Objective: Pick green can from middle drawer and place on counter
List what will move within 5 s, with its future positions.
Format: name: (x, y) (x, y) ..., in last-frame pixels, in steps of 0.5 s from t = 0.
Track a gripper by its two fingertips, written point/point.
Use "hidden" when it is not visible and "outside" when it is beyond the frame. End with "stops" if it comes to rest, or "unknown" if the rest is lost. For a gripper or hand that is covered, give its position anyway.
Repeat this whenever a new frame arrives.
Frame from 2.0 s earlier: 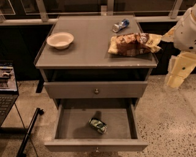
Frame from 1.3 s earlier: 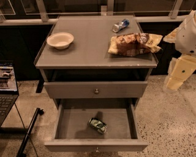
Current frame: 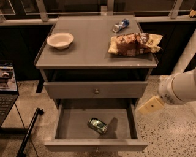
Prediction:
robot gripper with yellow fingers: (139, 111)/(160, 77) (138, 108)/(161, 74) (133, 113)/(158, 82) (127, 120)/(153, 93) (122, 123)/(147, 98) (118, 126)/(142, 102) (115, 129)/(140, 106) (111, 133)/(135, 113) (104, 136)/(127, 116) (100, 137)/(121, 117) (95, 138)/(115, 117)

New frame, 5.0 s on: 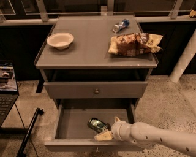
robot gripper with yellow fingers: (95, 138)/(115, 117) (94, 136)/(115, 116) (90, 132)/(111, 114) (87, 133)/(107, 114) (85, 134)/(104, 115) (83, 133)/(101, 116) (85, 129)/(99, 117) (86, 128)/(97, 118) (86, 128)/(96, 118) stops

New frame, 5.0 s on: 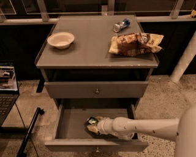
green can: (95, 125) (97, 120) (99, 115) (98, 109) (94, 104) (90, 99) (89, 97) (84, 92) (76, 83) (71, 66) (69, 60)
robot gripper with yellow fingers: (87, 127)/(96, 117) (89, 122)/(98, 112) (91, 117)/(99, 107) (91, 111)/(98, 101) (87, 107)/(94, 96) (83, 102)/(90, 90) (81, 100)/(88, 88) (76, 96)/(83, 82) (66, 89)/(73, 72) (61, 73)/(68, 54) (59, 68)/(66, 48)

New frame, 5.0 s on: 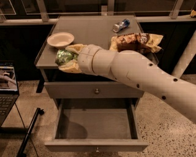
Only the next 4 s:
green can: (69, 60) (72, 59) (76, 54) (81, 45) (86, 41) (89, 39) (92, 38) (92, 37) (93, 35)
robot gripper with yellow fingers: (59, 68)/(66, 48) (62, 67)/(69, 48) (66, 61)/(74, 43) (72, 52)/(79, 35) (76, 46)/(84, 31) (81, 43)/(88, 28) (83, 43)/(91, 28) (84, 42)/(92, 27) (85, 39)/(93, 24)

